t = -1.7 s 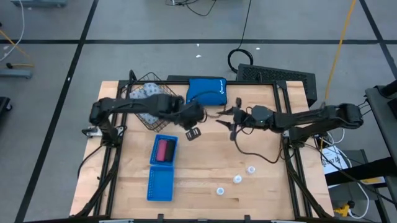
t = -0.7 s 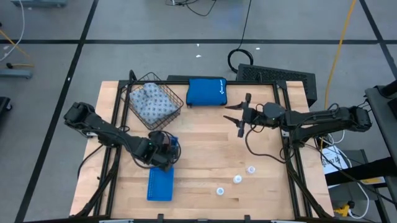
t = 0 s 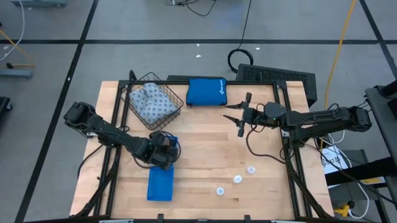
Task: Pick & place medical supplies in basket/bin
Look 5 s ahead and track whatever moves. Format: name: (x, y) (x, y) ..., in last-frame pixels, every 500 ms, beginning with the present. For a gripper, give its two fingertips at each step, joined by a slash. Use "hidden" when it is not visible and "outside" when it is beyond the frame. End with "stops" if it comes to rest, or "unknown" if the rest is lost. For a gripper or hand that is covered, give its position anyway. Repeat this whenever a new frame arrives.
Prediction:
robot's left gripper: (165, 148)/(168, 149) (163, 147)/(171, 148) (162, 145)/(169, 147) (164, 132)/(171, 137) (172, 126)/(175, 134) (164, 118)/(166, 125) stops
robot's right gripper: (224, 114)/(225, 107) (224, 114)/(225, 107) (223, 114)/(225, 107) (226, 116)/(228, 109) (246, 146)/(244, 139) (263, 159)/(263, 153) (260, 175)/(259, 168) (254, 169)/(253, 161) (249, 171)/(247, 163) (246, 174)/(245, 165) (244, 172)/(242, 165)

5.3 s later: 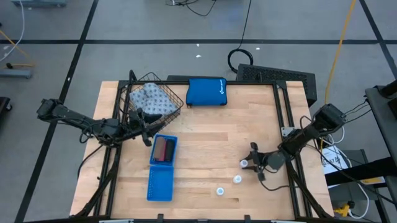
small white bottle: (244, 164) (230, 151) (218, 144) hidden hidden hidden hidden hidden (164, 167) (157, 174) (155, 173)
robot's left gripper: (163, 115)/(165, 122) (169, 113)/(172, 120) (200, 124)/(203, 132) (218, 133)/(218, 142) (219, 137)/(219, 146) (219, 135)/(220, 143) (218, 137)/(219, 142) (205, 136)/(205, 142) (172, 160)/(174, 165) (156, 171)/(159, 175) (154, 171)/(157, 175)
robot's right gripper: (241, 168)/(240, 163) (227, 154)/(227, 149) (216, 146)/(216, 140) (216, 145)/(216, 139) (216, 145)/(216, 139) (216, 145)/(216, 139) (216, 146)/(215, 141) (219, 146)/(219, 138) (222, 144)/(222, 136) (219, 143)/(219, 135) (219, 147)/(219, 139)

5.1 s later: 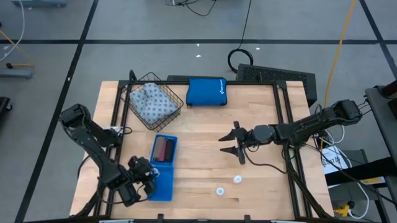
small white bottle: (238, 180) (238, 180) (238, 180) (238, 180) (238, 180) (238, 180) (238, 180) (238, 180) (238, 180) (234, 177) (226, 172)
robot's left gripper: (154, 170)/(157, 174) (154, 168)/(156, 172) (154, 168)/(158, 174) (154, 168)/(157, 174) (158, 162)/(161, 167) (161, 156)/(164, 163) (165, 149)/(168, 156) (167, 147)/(170, 153) (167, 146)/(170, 152) (167, 146)/(171, 152) (179, 148)/(181, 155)
robot's right gripper: (220, 149)/(219, 141) (220, 150)/(219, 142) (220, 150)/(220, 142) (220, 151)/(220, 142) (226, 162)/(223, 153) (247, 171)/(246, 162) (247, 176)/(248, 168) (241, 181)/(242, 172) (235, 186)/(235, 173) (235, 184)/(235, 176) (224, 176)/(225, 169)

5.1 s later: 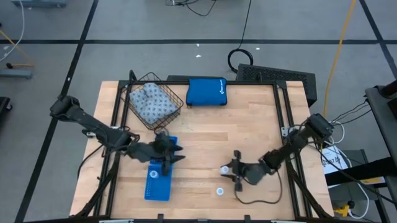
small white bottle: (225, 170) (212, 162) hidden hidden hidden hidden hidden (167, 170) stops
robot's left gripper: (184, 150)/(185, 157) (202, 156)/(203, 171) (210, 152)/(211, 166) (211, 154)/(212, 165) (212, 157)/(212, 164) (211, 157)/(211, 163) (191, 154)/(192, 160) (167, 165)/(169, 170) (165, 169)/(167, 173) (167, 170)/(169, 175) (168, 167)/(171, 172)
robot's right gripper: (221, 174)/(222, 168) (205, 165)/(205, 159) (206, 166)/(206, 160) stops

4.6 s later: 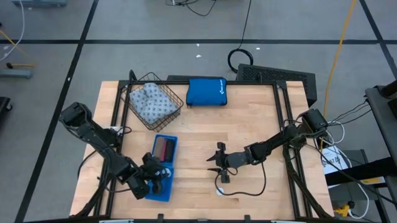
robot's left gripper: (167, 170)/(169, 174) (169, 166)/(171, 172) (169, 167)/(172, 173) (168, 158)/(170, 166) (167, 150)/(169, 158) (167, 151)/(170, 159) (167, 150)/(170, 158) (168, 148)/(171, 156) (169, 147)/(172, 155) stops
robot's right gripper: (207, 169)/(207, 161) (207, 169)/(207, 161) (207, 169)/(207, 161) (228, 170)/(227, 162) (235, 193)/(232, 186) (230, 194)/(228, 187) (225, 193)/(222, 182) (221, 195)/(218, 186) (219, 195)/(217, 185) stops

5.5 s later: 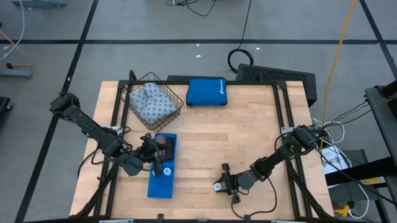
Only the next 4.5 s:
robot's left gripper: (172, 147)/(175, 154) (186, 159)/(187, 168) (198, 162)/(199, 172) (204, 160)/(205, 172) stops
robot's right gripper: (215, 191)/(214, 185) (207, 182)/(206, 176) (202, 171)/(202, 165) stops

